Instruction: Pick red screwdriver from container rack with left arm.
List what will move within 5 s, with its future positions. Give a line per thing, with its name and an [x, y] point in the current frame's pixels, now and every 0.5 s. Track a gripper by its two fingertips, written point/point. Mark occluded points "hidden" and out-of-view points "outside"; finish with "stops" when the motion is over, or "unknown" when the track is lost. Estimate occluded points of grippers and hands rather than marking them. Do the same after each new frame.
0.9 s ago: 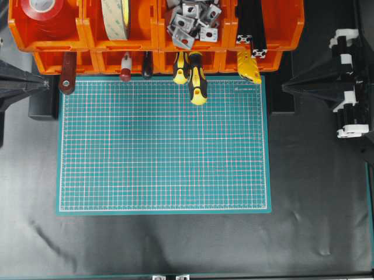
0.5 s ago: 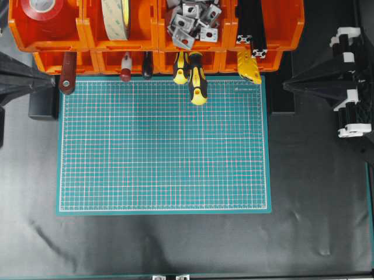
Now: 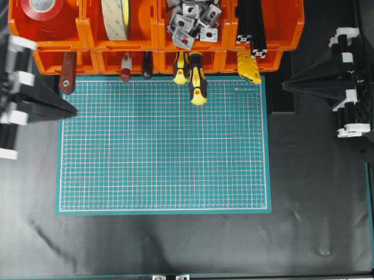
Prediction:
red screwdriver: [127, 47] [127, 47] [127, 47] [127, 47] [127, 47] [127, 46] [128, 46] [130, 77] [133, 129] [156, 171] [169, 158]
robot's left gripper: [78, 109]/[77, 113] [120, 116]/[119, 120] [137, 92]/[136, 96] [132, 83]/[132, 87] [133, 61]/[130, 102] [131, 55]/[128, 94] [129, 62]/[128, 82] [132, 86]/[131, 100] [120, 156]/[117, 169] [142, 211]/[135, 217] [163, 180]/[155, 187]
robot's right gripper: [288, 89]/[288, 81] [289, 88]/[288, 81] [289, 89]/[288, 82] [291, 90]/[290, 83] [292, 91]/[291, 83] [292, 93]/[292, 85] [292, 93]/[292, 86] [294, 92]/[293, 85] [295, 92]/[294, 85] [303, 92]/[302, 85] [311, 88]/[310, 81]

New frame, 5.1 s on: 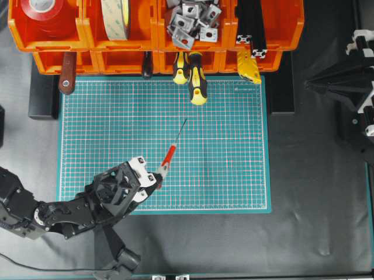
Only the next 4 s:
red screwdriver: [171, 155] [173, 153] [179, 147] [205, 157] [215, 156] stops
robot's left gripper: [163, 179]/[155, 186] [166, 177]/[157, 184] [170, 168]/[162, 176] [167, 163]/[150, 186] [147, 149]/[141, 185] [78, 125]/[72, 170] [22, 95]/[13, 142] [22, 92]/[14, 137] [21, 92]/[13, 137]

